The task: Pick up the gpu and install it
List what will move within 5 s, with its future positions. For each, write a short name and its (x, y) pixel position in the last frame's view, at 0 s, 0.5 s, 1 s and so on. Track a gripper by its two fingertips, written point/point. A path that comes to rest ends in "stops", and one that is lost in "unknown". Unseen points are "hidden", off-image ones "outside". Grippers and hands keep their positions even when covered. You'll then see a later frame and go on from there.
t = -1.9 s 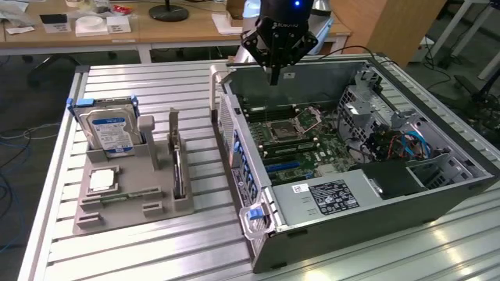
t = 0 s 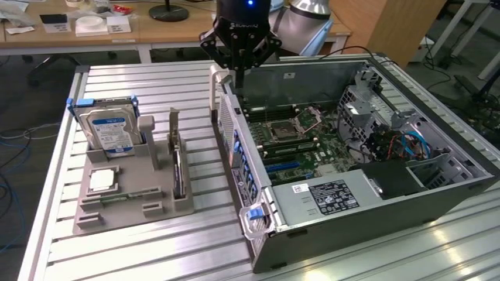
gripper: (239, 84)/(239, 84) (230, 84)/(230, 84) (221, 85)/(221, 85) (211, 86)/(211, 86) (201, 87)/(201, 87) (188, 88)/(188, 88) (177, 89)/(176, 89) (173, 89)/(173, 89) (163, 90)/(162, 90) stops

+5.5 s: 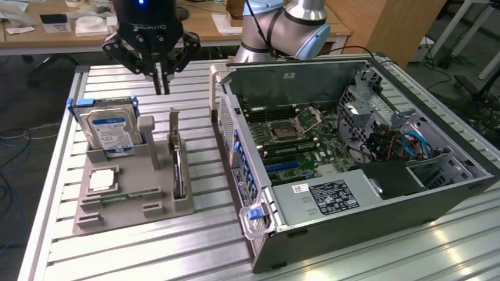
gripper: (163, 90)/(162, 90) (170, 89)/(155, 90) (175, 89)/(149, 90) (178, 90)/(147, 91) (178, 93)/(147, 95) (179, 97)/(148, 99) (179, 100)/(148, 102) (180, 104)/(149, 107) (180, 107)/(149, 109) (180, 111)/(150, 114) (181, 115)/(151, 118)

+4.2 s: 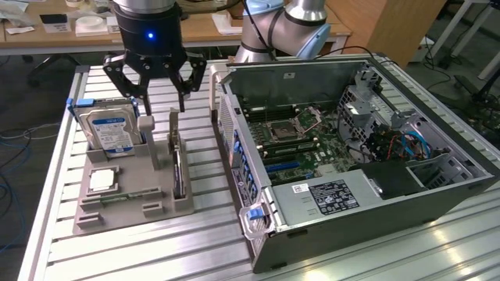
gripper: (180, 108)/(150, 110) (180, 113)/(151, 115) (181, 116)/(151, 119) (181, 119)/(151, 123) (181, 122)/(152, 125) (182, 124)/(152, 128) (182, 128)/(153, 132) (182, 131)/(154, 135) (183, 133)/(154, 137) (183, 136)/(155, 140) (183, 138)/(155, 142)

